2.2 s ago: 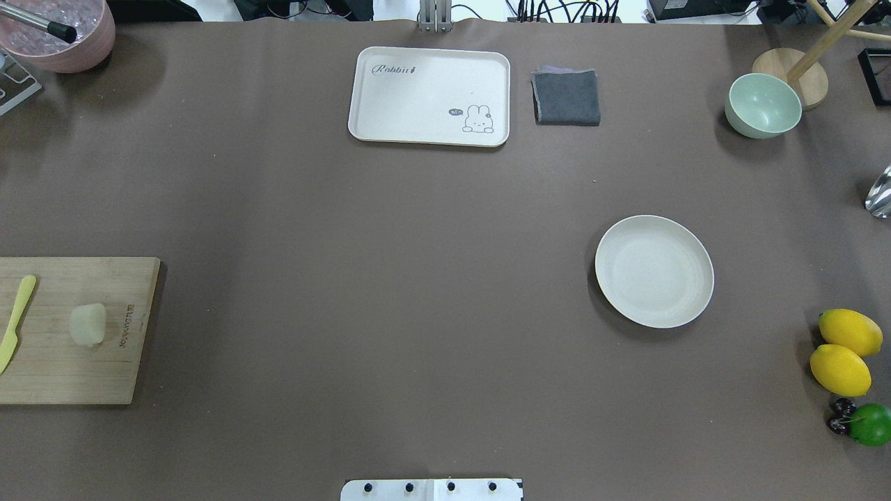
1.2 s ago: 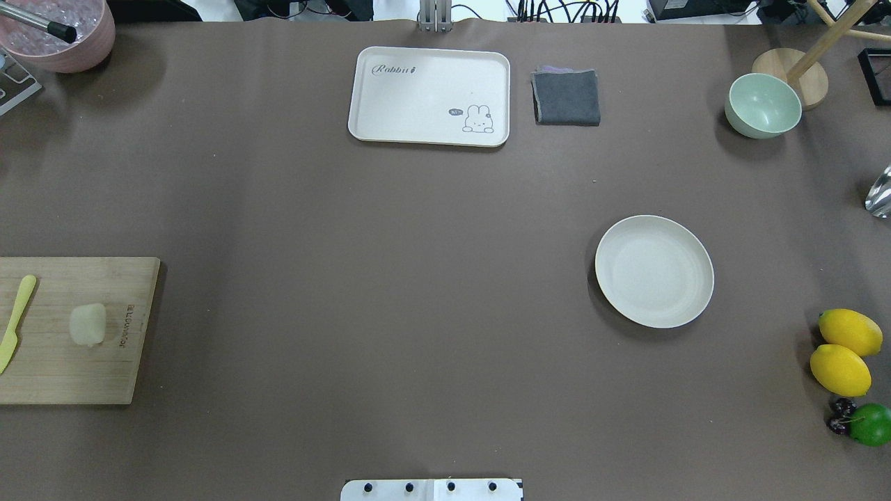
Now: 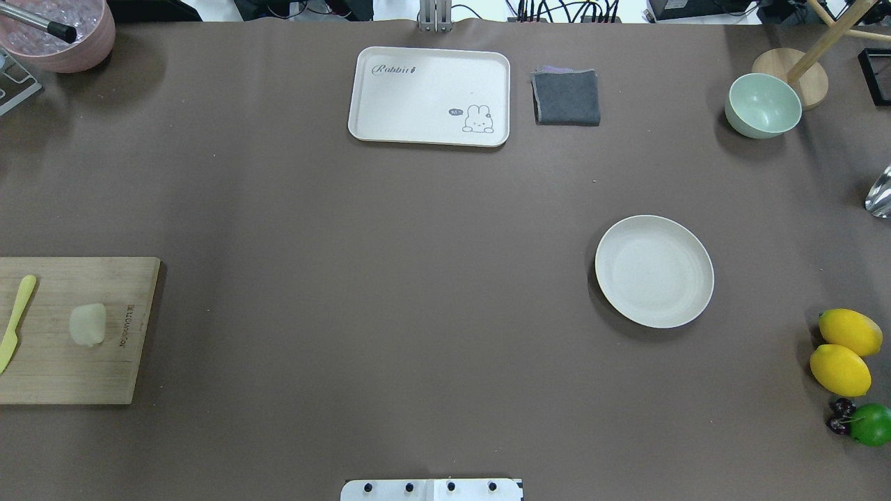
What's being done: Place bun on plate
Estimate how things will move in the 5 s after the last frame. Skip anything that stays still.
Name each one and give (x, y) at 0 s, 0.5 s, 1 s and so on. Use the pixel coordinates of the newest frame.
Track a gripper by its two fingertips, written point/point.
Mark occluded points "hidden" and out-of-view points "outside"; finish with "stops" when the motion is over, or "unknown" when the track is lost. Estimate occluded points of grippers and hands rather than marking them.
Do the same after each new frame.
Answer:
round white plate: (654, 271) (654, 271) (654, 271) (654, 271) (653, 270) (644, 260) (635, 251) (603, 245) (543, 256) (497, 284) (467, 300)
robot's left gripper: outside outside outside outside outside outside outside outside outside/(52, 216) (28, 277)/(78, 263) (46, 300)/(96, 285)
robot's right gripper: outside (831, 211)/(875, 215) (734, 233)/(779, 238) (696, 264)/(729, 265) (690, 271)/(717, 272) (699, 268)/(703, 269) (692, 252)/(695, 252) (657, 234)/(659, 235) (595, 256)/(597, 256) (548, 288)/(550, 288) (519, 301)/(521, 302)

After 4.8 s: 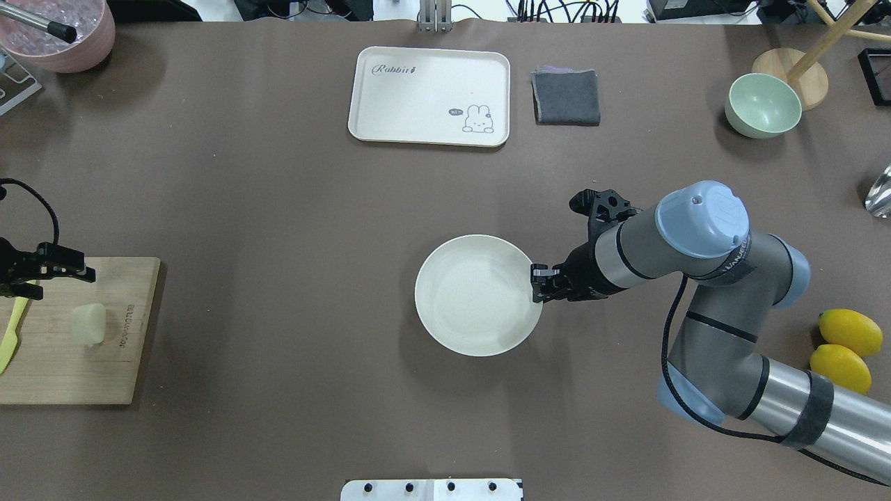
round white plate: (479, 295) (455, 305) (448, 308) (443, 308) (440, 312) stops
small pale bun: (88, 324) (88, 324) (88, 324) (88, 324) (87, 325) (86, 326) (90, 324) (139, 299) (231, 294) (338, 304) (428, 316)
robot's left gripper: (41, 292)/(90, 276) (51, 309)/(101, 294) (62, 318)/(108, 305) (68, 321)/(110, 310) (71, 326)/(111, 315) (74, 328)/(103, 319) (84, 324)/(104, 319) (123, 307)/(141, 302) (243, 260)/(263, 254) (373, 293)/(394, 287) (415, 314)/(436, 310)
robot's right gripper: (532, 295)/(534, 296) (508, 306)/(510, 306) (503, 308)/(505, 308) (496, 308)/(499, 308) (494, 311)/(497, 311) (492, 315)/(495, 315) (483, 310)/(504, 314) (490, 271)/(537, 281) (541, 224)/(589, 234) (591, 211)/(639, 217) (605, 216)/(652, 220)

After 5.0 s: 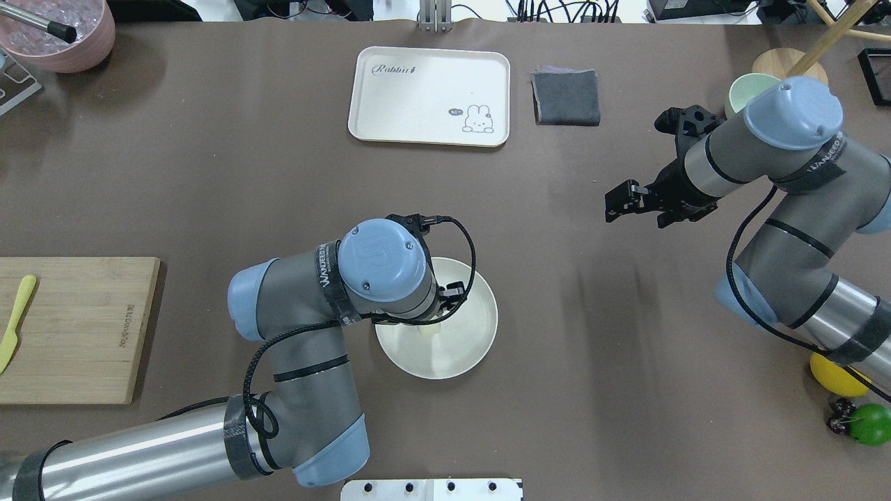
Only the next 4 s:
robot's left gripper: (416, 316)/(437, 311) (418, 326)/(444, 320) (410, 314)/(446, 304) (280, 234)/(336, 228) (55, 136)/(113, 152) outside outside stops
robot's right gripper: (605, 216)/(653, 221) (605, 217)/(653, 222) (608, 212)/(655, 217) (674, 177)/(723, 180) (784, 150)/(836, 143) (871, 157)/outside outside stops

